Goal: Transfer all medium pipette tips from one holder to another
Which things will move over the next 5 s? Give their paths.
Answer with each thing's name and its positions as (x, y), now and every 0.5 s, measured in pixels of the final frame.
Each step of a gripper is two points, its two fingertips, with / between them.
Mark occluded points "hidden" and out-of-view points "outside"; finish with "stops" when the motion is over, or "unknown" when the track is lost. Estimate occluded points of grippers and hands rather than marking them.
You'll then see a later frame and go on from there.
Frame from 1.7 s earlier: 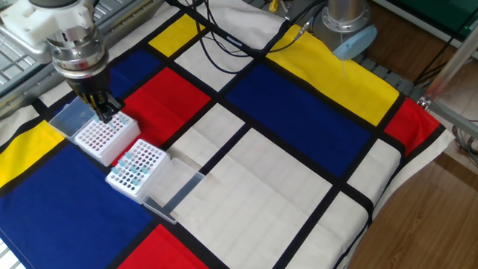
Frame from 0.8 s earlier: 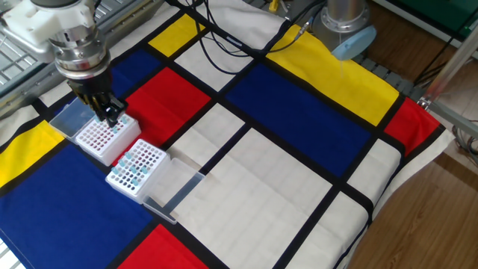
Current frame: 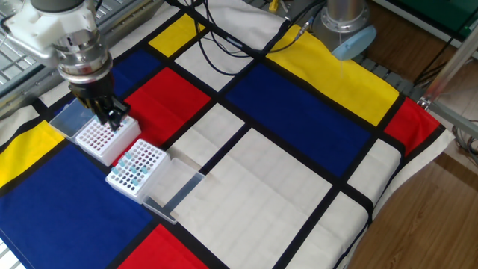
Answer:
black two-finger gripper: (103, 123)/(114, 130) (109, 140)/(120, 147) (114, 154)/(125, 161) (116, 156)/(126, 163) (118, 155)/(128, 161) (119, 154)/(130, 161) (121, 154)/(131, 160) (123, 152)/(133, 158) (125, 153)/(133, 158) stops

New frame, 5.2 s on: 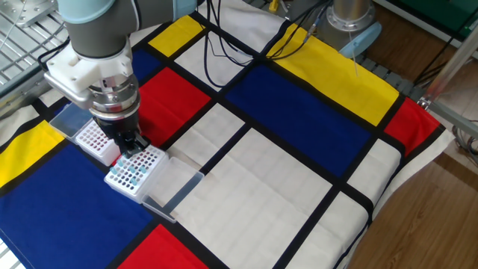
light blue pipette tip: (128, 156) (126, 154) (124, 152) (121, 147) (115, 139) (100, 133) (87, 132) (81, 130) (80, 125) (83, 119) (87, 117)
black two-finger gripper: (125, 155)/(129, 158) (123, 152)/(126, 154) (120, 149)/(124, 151) (117, 142)/(121, 145) (110, 135)/(114, 137) (94, 129)/(98, 132) (81, 128)/(85, 130) (77, 126)/(81, 128) (76, 120)/(80, 123) (79, 114)/(83, 117) (84, 113)/(87, 115)

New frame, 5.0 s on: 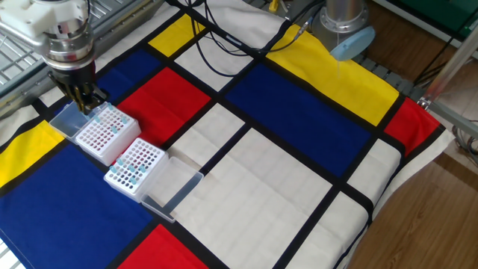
light blue pipette tip: (87, 117) (88, 118) (87, 119) (86, 119) (85, 120) (84, 121) (84, 123) (83, 123) (85, 125) (91, 127) (94, 129)
black two-finger gripper: (84, 113)/(87, 115) (85, 114)/(88, 116) (84, 115)/(88, 117) (82, 116)/(86, 118) (81, 116)/(85, 118) (81, 117)/(84, 119) (80, 119)/(84, 121) (79, 120)/(83, 123) (80, 121)/(84, 123) (83, 118)/(91, 123) (86, 118)/(95, 123)

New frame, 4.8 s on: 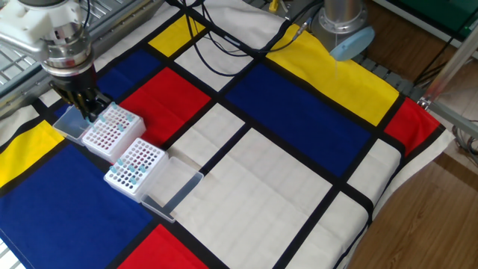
black two-finger gripper: (84, 117)/(93, 123) (88, 119)/(98, 125) (93, 126)/(104, 132) (104, 139)/(114, 145) (119, 155)/(129, 162) (128, 165)/(138, 172) (130, 168)/(140, 175) (132, 167)/(141, 173) (135, 167)/(142, 172) (137, 170)/(142, 173) (138, 171)/(142, 174)

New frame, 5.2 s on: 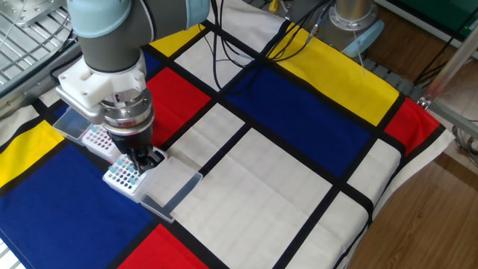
light blue pipette tip: hidden (140, 172) (139, 169) (137, 164) (133, 157) (127, 147) (117, 138) (110, 132) stops
black two-finger gripper: (138, 172)/(142, 174) (138, 170)/(141, 172) (136, 166)/(140, 168) (133, 160)/(137, 163) (129, 152)/(133, 154) (122, 143)/(126, 145) (112, 134)/(116, 136) (105, 127)/(109, 130) stops

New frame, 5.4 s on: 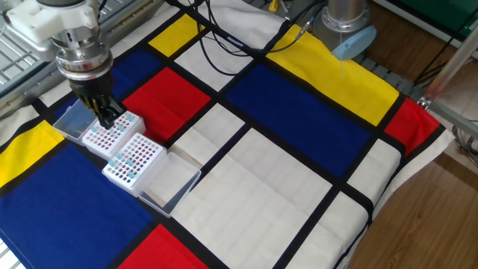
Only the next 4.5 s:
black two-finger gripper: (105, 127)/(109, 129) (108, 129)/(111, 132) (108, 129)/(116, 134) (110, 132)/(120, 138) (111, 140)/(120, 147) (109, 147)/(120, 153) (109, 150)/(119, 156) (110, 153)/(119, 160) (111, 156)/(121, 162) (113, 157)/(121, 162)

